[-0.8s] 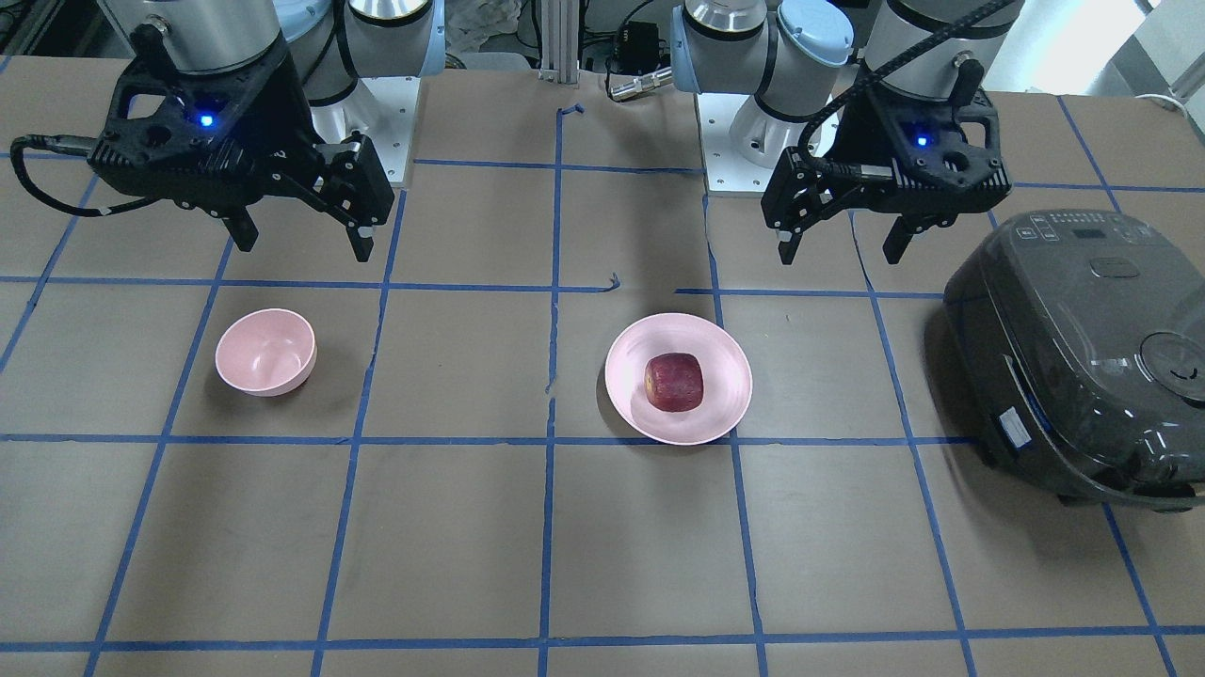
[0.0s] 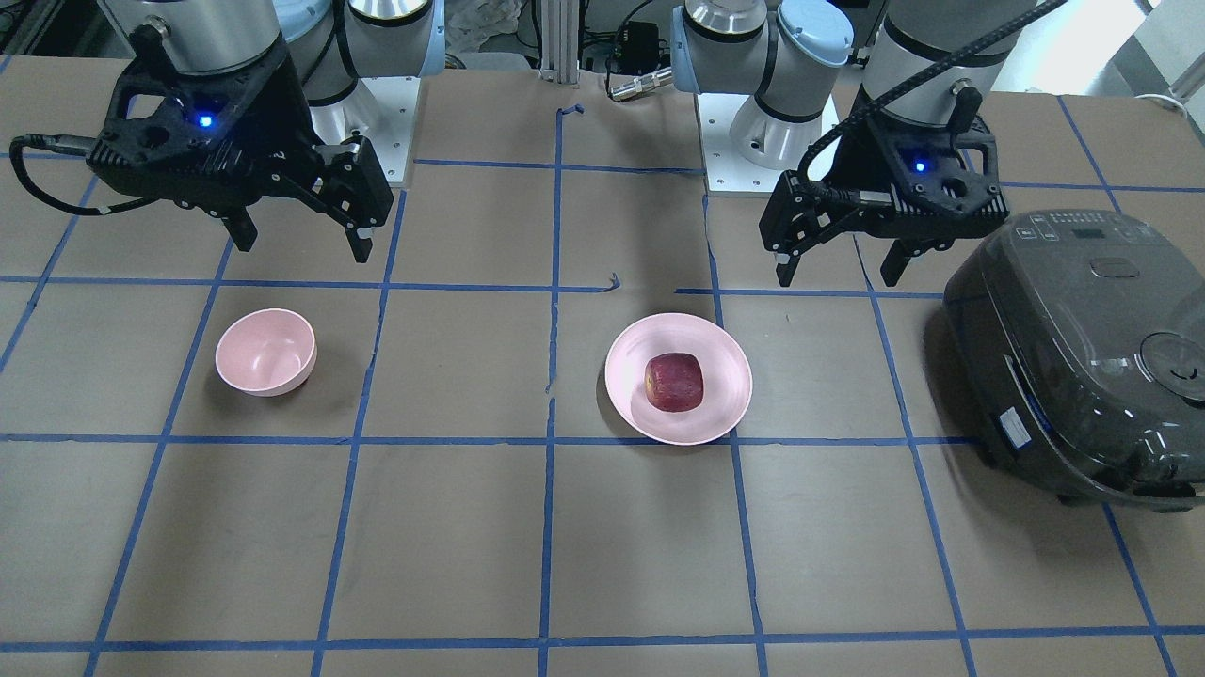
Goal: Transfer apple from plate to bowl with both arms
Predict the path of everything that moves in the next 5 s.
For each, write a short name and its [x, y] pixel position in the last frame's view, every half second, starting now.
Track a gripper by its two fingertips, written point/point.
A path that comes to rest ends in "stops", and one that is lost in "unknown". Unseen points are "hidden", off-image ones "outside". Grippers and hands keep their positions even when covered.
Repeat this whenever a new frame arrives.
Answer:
robot's left gripper: [882, 279]/[787, 280] [880, 268]/[785, 270] [876, 264]/[782, 265] [875, 263]/[781, 264] [877, 262]/[782, 263] [869, 270]/[775, 271] [799, 327]/[719, 332] [720, 356]/[651, 363] [713, 375]/[647, 385] [707, 377]/[643, 385] [696, 397]/[649, 400]
robot's right gripper: [360, 253]/[255, 243] [359, 254]/[255, 244] [362, 254]/[257, 244] [363, 254]/[259, 244] [358, 255]/[255, 244] [335, 266]/[233, 254] [243, 305]/[153, 294] [209, 328]/[136, 318] [260, 350]/[198, 342] [247, 357]/[226, 354] [239, 367]/[234, 366]

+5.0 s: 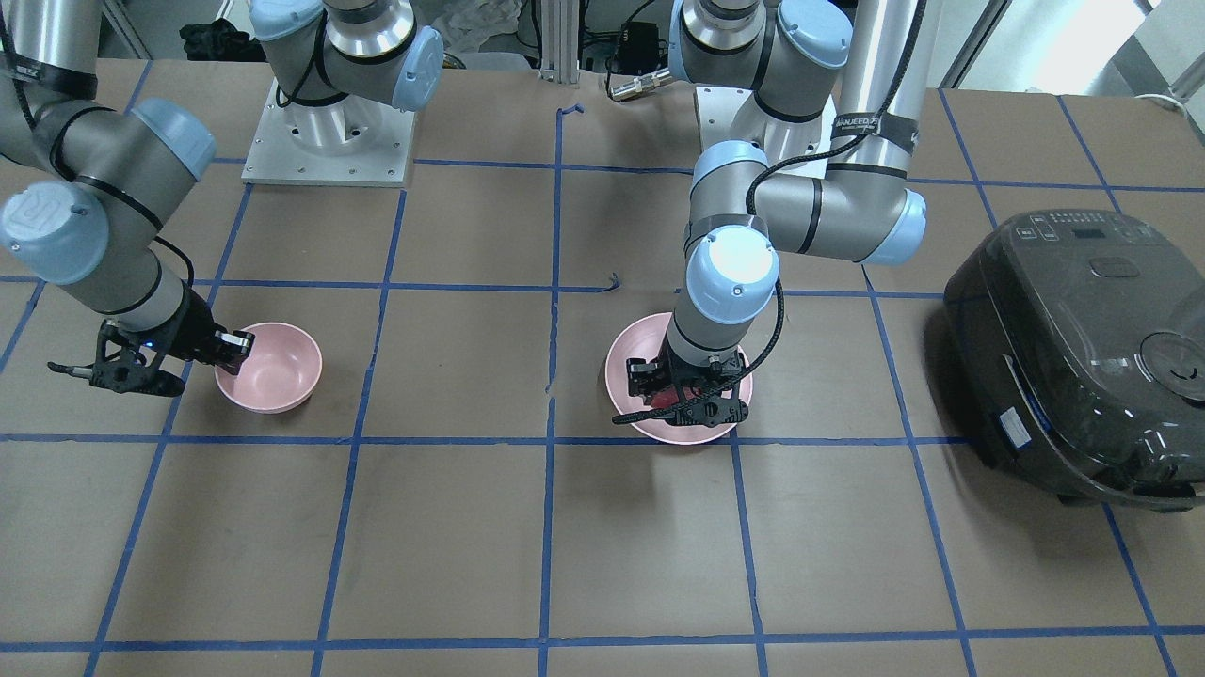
dark red apple: [674, 382] [676, 378] [672, 375] [653, 371] [568, 366] [496, 365] [469, 371] [458, 374] stops
small pink bowl: [269, 367] [382, 362] [458, 361] stops
robot's left gripper: [696, 397]/[649, 400] [703, 396]/[653, 399] [706, 378]/[653, 380] [681, 375]/[628, 377] [594, 375]/[541, 376] [516, 365]/[465, 368] [490, 364]/[440, 368] [489, 367]/[430, 371] [511, 364]/[438, 360] [676, 374]/[605, 375] [844, 312]/[762, 318]
robot's right gripper: [240, 367]/[235, 367] [357, 374]/[352, 373] [428, 359]/[423, 358] [436, 372]/[394, 367] [404, 300]/[322, 289] [376, 212]/[279, 200] [372, 209]/[273, 198] stops

